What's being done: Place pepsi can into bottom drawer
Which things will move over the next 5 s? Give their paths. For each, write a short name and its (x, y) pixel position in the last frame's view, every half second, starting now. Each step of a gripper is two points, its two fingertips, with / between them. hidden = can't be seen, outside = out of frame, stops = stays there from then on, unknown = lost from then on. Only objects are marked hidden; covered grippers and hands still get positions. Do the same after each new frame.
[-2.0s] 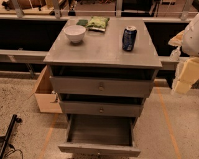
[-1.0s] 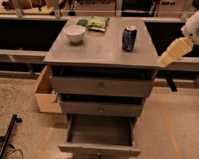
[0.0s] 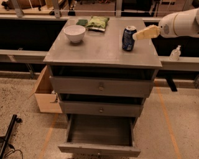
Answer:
blue Pepsi can: (129, 39) (129, 39) (129, 39) (129, 39) (129, 39) (130, 38) (131, 38) (136, 37) (140, 40) (139, 42) (136, 54)
robot gripper with cream fingers: (133, 37)/(137, 33) (129, 41)/(135, 34) (122, 45)/(133, 33) (121, 43)/(132, 32) (120, 41)/(132, 30) (120, 39)/(131, 29) (123, 36)/(131, 29) (128, 34)/(137, 27) (131, 36)/(141, 31) (130, 38)/(140, 32) (127, 50)/(138, 43)

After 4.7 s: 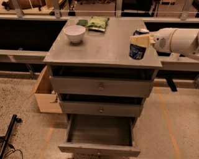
blue Pepsi can: (139, 44) (134, 58) (125, 73) (117, 84) (115, 88) (107, 97) (103, 106) (100, 111) (99, 118) (97, 127) (95, 134)
robot gripper with cream fingers: (130, 40)/(139, 34) (126, 54)/(137, 47) (117, 71)/(129, 60) (108, 83)/(120, 71) (106, 88)/(118, 75) (99, 99)/(109, 85) (95, 109)/(102, 95) (92, 116)/(98, 101) (91, 124)/(96, 109) (90, 134)/(94, 119) (89, 140)/(92, 126)

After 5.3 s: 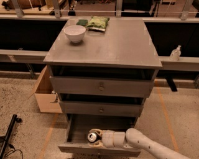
blue Pepsi can: (93, 138) (93, 136) (93, 135) (92, 133) (90, 131) (88, 129) (86, 128) (87, 128) (88, 129) stops
robot gripper with cream fingers: (88, 144)/(90, 130) (88, 143)/(90, 129) (88, 142)/(90, 129) (88, 140)/(90, 127) (86, 137)/(88, 125) (84, 135)/(86, 123) (82, 133)/(84, 122) (83, 134)/(85, 122) (84, 134)/(86, 123) stops

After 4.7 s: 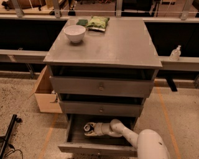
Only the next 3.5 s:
robot gripper with cream fingers: (84, 134)/(87, 123) (84, 134)/(87, 123) (87, 139)/(90, 122) (90, 142)/(95, 121) (91, 139)/(97, 121) (94, 135)/(99, 123) (101, 132)/(102, 127) (105, 131)/(106, 129)

